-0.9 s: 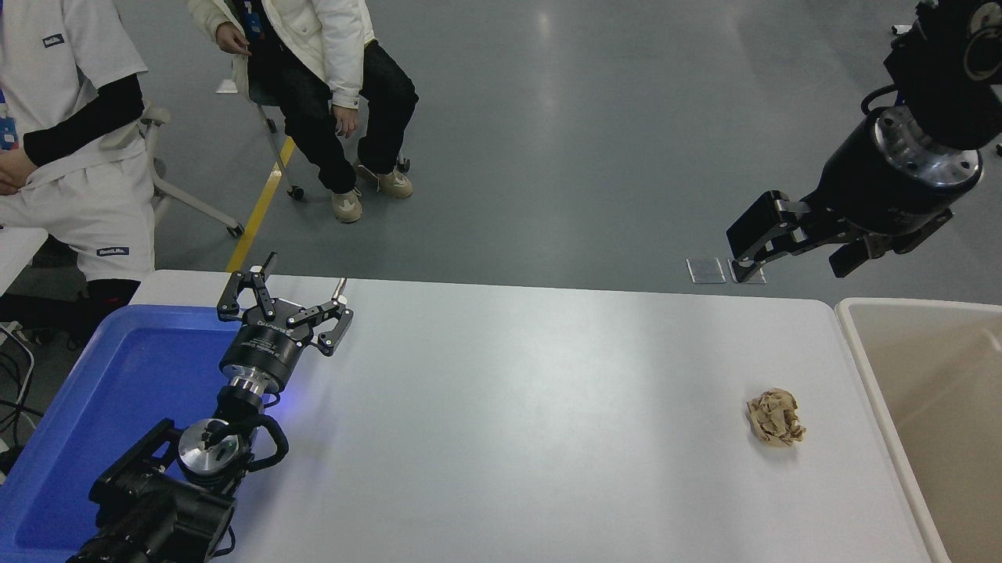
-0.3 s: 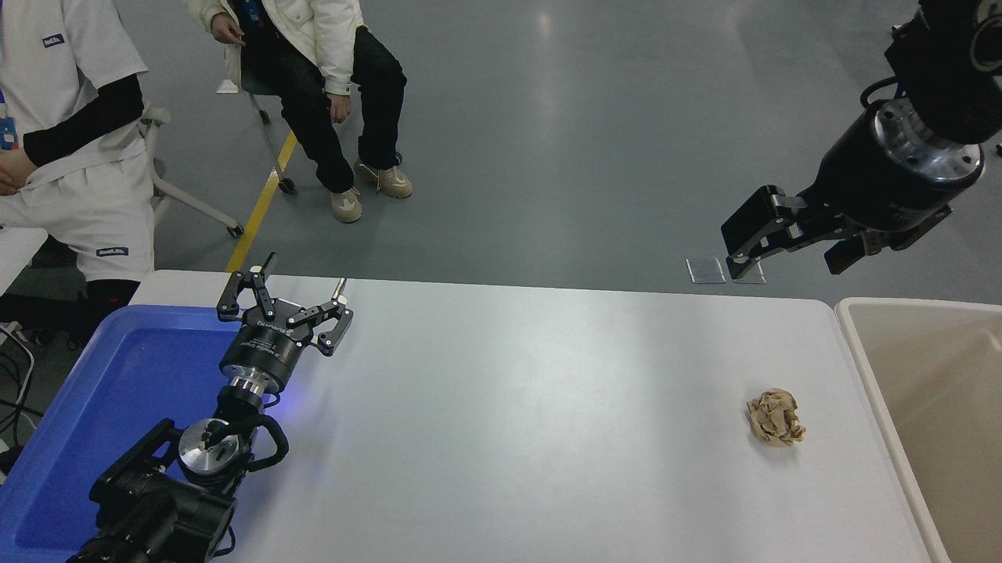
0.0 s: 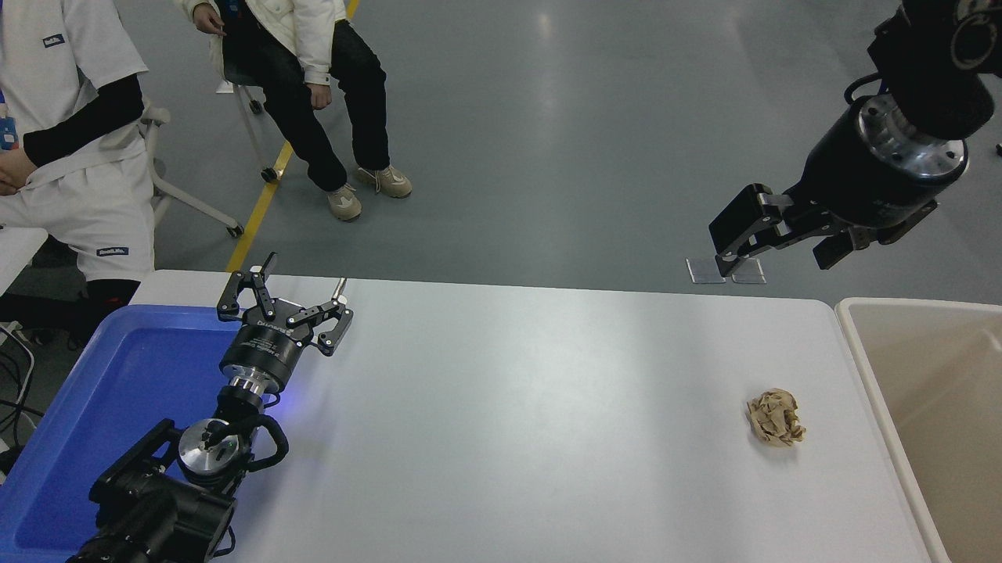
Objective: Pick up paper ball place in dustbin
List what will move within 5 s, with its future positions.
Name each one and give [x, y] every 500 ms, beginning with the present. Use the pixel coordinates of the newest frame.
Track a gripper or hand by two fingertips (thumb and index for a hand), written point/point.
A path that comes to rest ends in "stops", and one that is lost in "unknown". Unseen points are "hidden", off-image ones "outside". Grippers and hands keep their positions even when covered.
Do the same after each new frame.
left hand of person in jacket: [221, 22]/[224, 33] [202, 19]/[205, 30] [205, 29]/[207, 39] [275, 69]/[275, 80] [267, 77]/[264, 89] stops
right hand of person in jacket: [312, 100]/[318, 109] [282, 95]/[288, 103] [254, 59]/[253, 73] [279, 76]/[278, 89] [271, 80]/[274, 93] [268, 80]/[271, 93] [265, 79]/[267, 91] [264, 77]/[266, 90] [263, 76]/[266, 89] stops
robot's right gripper: [729, 264]/[820, 259] [717, 261]/[808, 256] [696, 241]/[783, 239] [666, 274]/[749, 265] [670, 287]/[740, 273] [713, 300]/[778, 293] [735, 351]/[798, 344] [741, 386]/[801, 375] [759, 403]/[818, 391] [760, 412]/[801, 404] [779, 415]/[779, 415]

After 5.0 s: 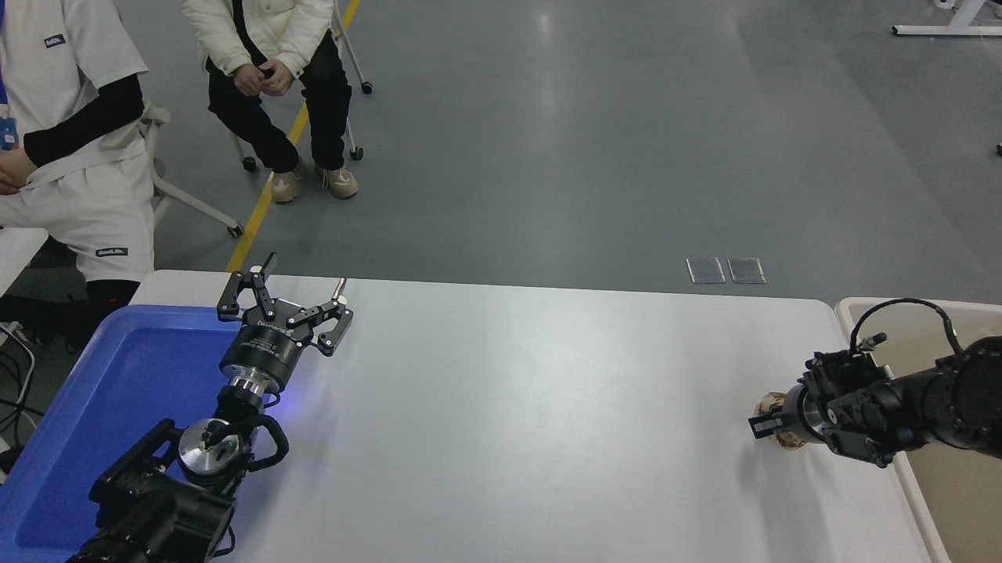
crumpled brown paper ball: [783, 421] [808, 343] [831, 257] [867, 193] [980, 238] hidden hidden [977, 383] hidden hidden hidden
right hand of person in jacket: [260, 69]/[263, 86] [260, 66]/[261, 84] [258, 64]/[261, 84] [258, 64]/[261, 84] [260, 64]/[261, 84] [257, 65]/[260, 84] [263, 72]/[265, 88] [265, 74]/[266, 89] [265, 74]/[266, 89] [253, 17]/[252, 26] outside
robot's right gripper: [780, 415]/[780, 415] [800, 348]/[800, 348] [822, 249]/[822, 249] [855, 187]/[855, 187] [957, 207]/[957, 207] outside outside outside outside outside [974, 75]/[923, 144]

